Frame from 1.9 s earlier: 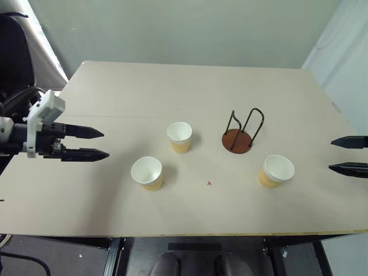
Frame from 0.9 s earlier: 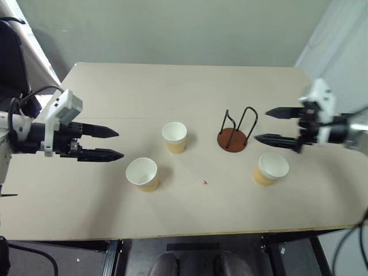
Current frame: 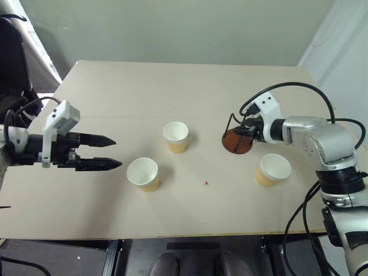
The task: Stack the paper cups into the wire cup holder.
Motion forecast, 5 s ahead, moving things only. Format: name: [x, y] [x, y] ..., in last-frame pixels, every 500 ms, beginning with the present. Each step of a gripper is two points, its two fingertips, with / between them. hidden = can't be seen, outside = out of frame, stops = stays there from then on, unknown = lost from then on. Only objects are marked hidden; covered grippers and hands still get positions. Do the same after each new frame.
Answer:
wire cup holder with wooden base: [241, 133] [223, 144] [210, 170] [208, 180] [210, 184] stops
tan paper cup: [273, 170] [273, 170] [273, 170] [273, 170] [273, 170] [276, 171] [274, 170] [274, 171] [263, 144] [235, 146] [219, 165]
left gripper: [116, 143]/[122, 164] [110, 141]/[116, 162] [116, 142]/[119, 164] [125, 152]/[122, 182] [129, 152]/[126, 182] [140, 153]/[134, 185] [151, 159]/[143, 190] [152, 161]/[144, 192] [151, 160]/[143, 192] [149, 163]/[143, 194] [143, 159]/[139, 189]
right gripper: [235, 128]/[233, 131] [222, 140]/[220, 144] [213, 171]/[211, 176] [212, 183]/[212, 188] [211, 178]/[217, 198] [247, 155]/[257, 188] [267, 164]/[272, 194] [270, 172]/[273, 192] [272, 146]/[264, 162] [249, 147]/[238, 162] [235, 155]/[230, 174]

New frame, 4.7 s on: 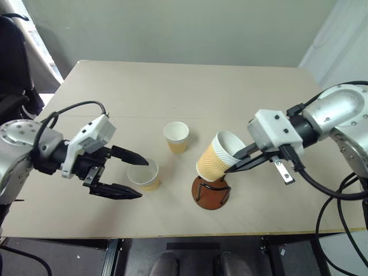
wire cup holder with wooden base: [211, 184] [212, 184] [214, 184] [214, 184] [214, 184] [216, 184] [216, 184] [220, 184] stops
tan paper cup: [220, 156] [218, 170] [215, 181] [214, 181] [215, 181] [217, 181] [218, 181] [221, 181] stops
tan paper cup: [144, 174] [146, 173] [148, 173] [145, 174] [146, 161] [168, 130] [223, 133] [222, 159] [223, 166] [223, 173] [225, 178]
tan paper cup: [177, 137] [179, 137] [180, 137] [179, 137] [181, 137] [183, 137] [184, 137] [187, 137] stops
left gripper: [149, 164]/[143, 195] [139, 154]/[137, 183] [133, 144]/[136, 170] [147, 154]/[148, 168] [154, 147]/[155, 153] [177, 115]/[178, 120] [236, 115]/[236, 122] [239, 147]/[237, 153] [240, 146]/[232, 160] [242, 146]/[226, 168] [225, 129]/[213, 153]
right gripper: [233, 156]/[224, 172] [237, 150]/[237, 172] [253, 144]/[260, 174] [277, 154]/[282, 187] [282, 154]/[285, 188] [286, 146]/[290, 183] [286, 146]/[287, 182] [286, 150]/[285, 185] [285, 152]/[283, 186] [284, 153]/[282, 188] [282, 153]/[280, 188]

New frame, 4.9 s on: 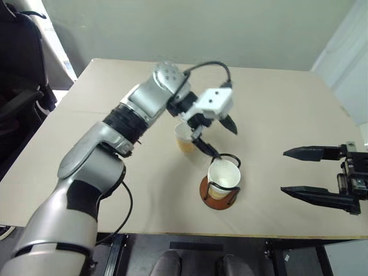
tan paper cup: [187, 137] [194, 136] [190, 137] [190, 137] [190, 137] [201, 144] [217, 153] [223, 160] [221, 166] [225, 175] [222, 175]
left gripper: [237, 134]/[221, 159] [179, 108]/[181, 129] [176, 101]/[179, 122] [184, 112]/[186, 126] [192, 123]/[193, 129] [210, 129]/[210, 135] [231, 136]/[230, 142] [239, 145]/[237, 151] [237, 148]/[232, 158] [234, 133]/[218, 155] [165, 102]/[164, 127]
right gripper: [283, 154]/[281, 188] [281, 153]/[278, 188] [283, 156]/[280, 190] [283, 158]/[280, 192] [283, 160]/[281, 194] [287, 159]/[282, 193] [289, 158]/[284, 192] [290, 160]/[285, 194] [290, 163]/[285, 197] [293, 161]/[289, 194] [313, 155]/[308, 180]

